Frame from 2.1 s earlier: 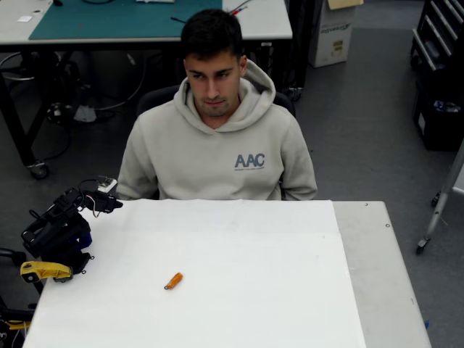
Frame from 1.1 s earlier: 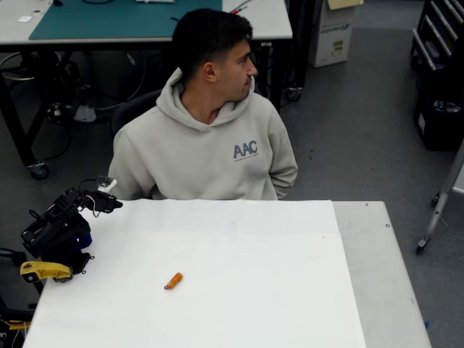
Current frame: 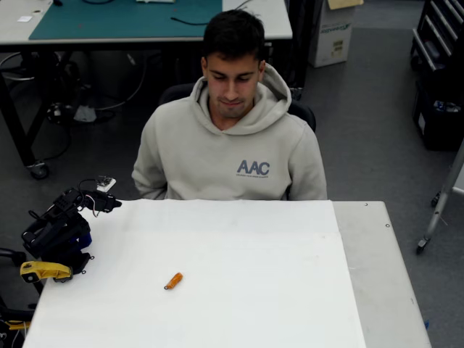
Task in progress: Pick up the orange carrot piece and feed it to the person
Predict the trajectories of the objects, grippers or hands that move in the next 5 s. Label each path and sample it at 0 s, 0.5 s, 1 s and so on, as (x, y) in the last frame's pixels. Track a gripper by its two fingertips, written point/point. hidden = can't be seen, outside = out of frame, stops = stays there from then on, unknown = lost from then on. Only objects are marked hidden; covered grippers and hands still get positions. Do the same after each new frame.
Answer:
gripper: (122, 205)/(122, 205) (123, 205)/(123, 205) (122, 205)/(122, 205) (122, 208)/(122, 208) (124, 210)/(124, 210) (135, 210)/(135, 210) (146, 218)/(146, 218) (158, 223)/(158, 223) (158, 241)/(158, 241) (167, 255)/(167, 255) (177, 266)/(177, 266)

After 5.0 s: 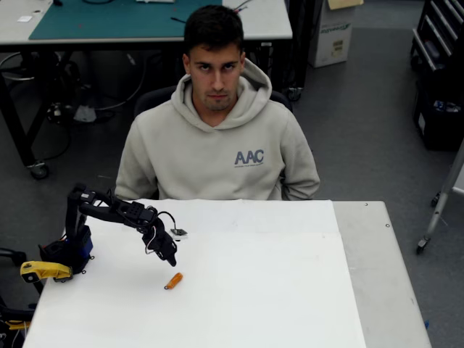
gripper: (177, 266)/(177, 266) (173, 273)/(173, 273) (171, 278)/(171, 278) (160, 280)/(160, 280) (164, 279)/(164, 279) (168, 278)/(168, 278) (169, 277)/(170, 278) (170, 277)/(175, 284) (170, 277)/(175, 282) (169, 281)/(173, 287) (165, 285)/(170, 292)

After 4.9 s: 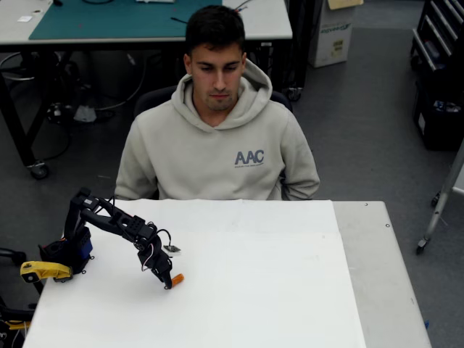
orange carrot piece: (175, 281) (175, 281) (176, 282) (178, 277) (186, 250) (194, 223) (203, 196) (213, 171) (214, 147) (214, 129) (210, 118)
gripper: (167, 283)/(171, 289) (166, 285)/(170, 291) (174, 283)/(178, 289) (173, 287)/(175, 290) (175, 284)/(177, 287) (190, 243)/(192, 245) (206, 200)/(208, 200) (221, 176)/(222, 174) (216, 151)/(217, 148) (219, 128)/(217, 125) (215, 116)/(213, 114)

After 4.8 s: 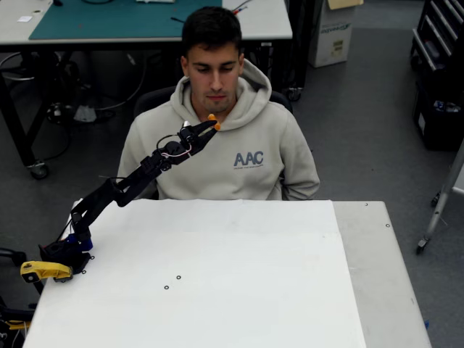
orange carrot piece: (215, 123) (204, 111) (201, 107) stops
gripper: (220, 123)/(218, 121) (206, 107)/(204, 104) (205, 106)/(203, 103) (206, 106)/(203, 103) (205, 105)/(202, 102) (208, 108)/(202, 102) (213, 114)/(210, 111) (223, 129)/(223, 129) (222, 149)/(222, 149) (204, 165)/(204, 165) (177, 186)/(177, 186)

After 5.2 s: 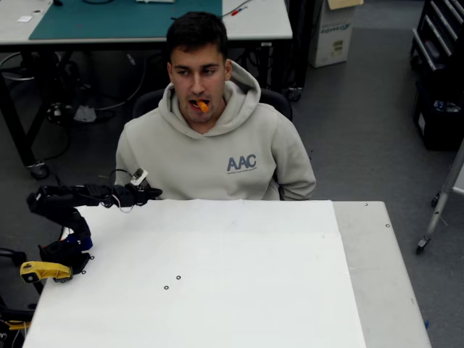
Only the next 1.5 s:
gripper: (163, 191)/(163, 191) (146, 204)/(146, 204) (129, 219)/(129, 219) (123, 216)/(123, 216)

